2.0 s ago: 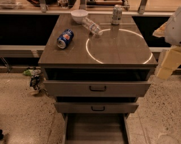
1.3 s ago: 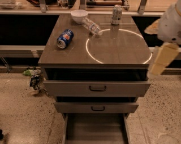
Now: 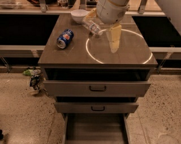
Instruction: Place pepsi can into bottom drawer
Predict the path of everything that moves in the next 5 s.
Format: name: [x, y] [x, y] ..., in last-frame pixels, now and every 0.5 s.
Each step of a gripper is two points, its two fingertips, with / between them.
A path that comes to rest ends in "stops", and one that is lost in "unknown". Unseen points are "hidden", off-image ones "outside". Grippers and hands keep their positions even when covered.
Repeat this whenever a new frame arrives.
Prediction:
blue pepsi can: [65, 39] [65, 39] [65, 39] [65, 39] [65, 39] [65, 39] [65, 39] [67, 39] [67, 39] [70, 40] [71, 40]
yellow-fingered robot gripper: [83, 21]/[113, 52] [82, 21]/[113, 51] [79, 24]/[111, 48] [71, 24]/[102, 44] [61, 26]/[92, 44] [54, 32]/[83, 46] [53, 42]/[80, 48] [55, 43]/[80, 48] [56, 43]/[80, 48] [60, 45]/[79, 48] [62, 45]/[79, 48]

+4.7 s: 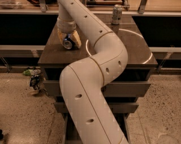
blue pepsi can: [71, 40] [71, 40] [67, 31] [63, 22] [59, 23] [53, 26] [46, 35] [43, 45] [46, 52] [48, 60] [50, 76]
yellow-fingered robot gripper: [62, 45]/[79, 48] [62, 45]/[78, 48] [58, 35]/[74, 40] [54, 25]/[69, 31] [49, 25]/[65, 32] [43, 29]/[60, 37] [34, 37]/[54, 47] [30, 46]/[50, 58] [32, 53]/[51, 65] [34, 60]/[53, 73] [36, 75]/[55, 87]

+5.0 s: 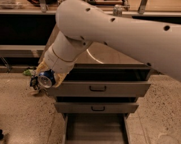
blue pepsi can: [50, 76] [57, 92] [63, 109] [68, 116] [70, 117] [79, 119] [80, 120] [81, 122] [81, 123] [84, 123] [87, 124]
yellow-fingered robot gripper: [36, 75]/[55, 87] [43, 91]/[62, 103] [51, 107]/[68, 119] [58, 113]/[74, 125] [60, 114]/[76, 126] [70, 118]/[86, 126] [71, 122]/[86, 126] [71, 124]/[86, 128] [72, 125]/[87, 129] [76, 128]/[85, 129] [79, 130]/[86, 129]

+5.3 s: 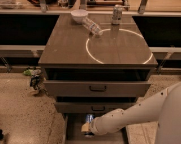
blue pepsi can: [90, 126] [91, 128] [91, 129] [93, 132] [96, 137] [97, 139] [97, 141] [97, 138] [97, 135] [96, 135] [103, 139]
yellow-fingered robot gripper: [81, 130]/[88, 129] [83, 132]/[89, 131] [83, 133]/[89, 132] [86, 136]/[92, 134] [89, 140]/[94, 138] [91, 143]/[96, 140] [91, 143]/[96, 142] [91, 140]/[96, 138] [91, 137]/[96, 135] [89, 131]/[96, 134] [86, 129]/[96, 134]

